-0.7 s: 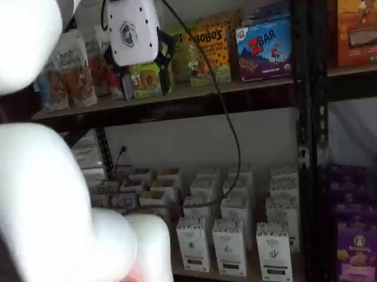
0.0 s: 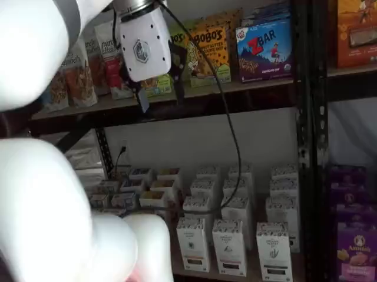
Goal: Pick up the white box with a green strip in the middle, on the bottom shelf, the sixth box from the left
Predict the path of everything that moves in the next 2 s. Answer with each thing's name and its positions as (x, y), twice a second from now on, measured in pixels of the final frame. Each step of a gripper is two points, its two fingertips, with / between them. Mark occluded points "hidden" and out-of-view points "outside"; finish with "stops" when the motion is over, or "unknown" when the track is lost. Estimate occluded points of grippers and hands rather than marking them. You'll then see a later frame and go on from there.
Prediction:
gripper: (147, 106)/(179, 98) (165, 134)/(196, 129) (185, 171)/(215, 168) (198, 202)/(227, 201) (210, 218)/(237, 217)

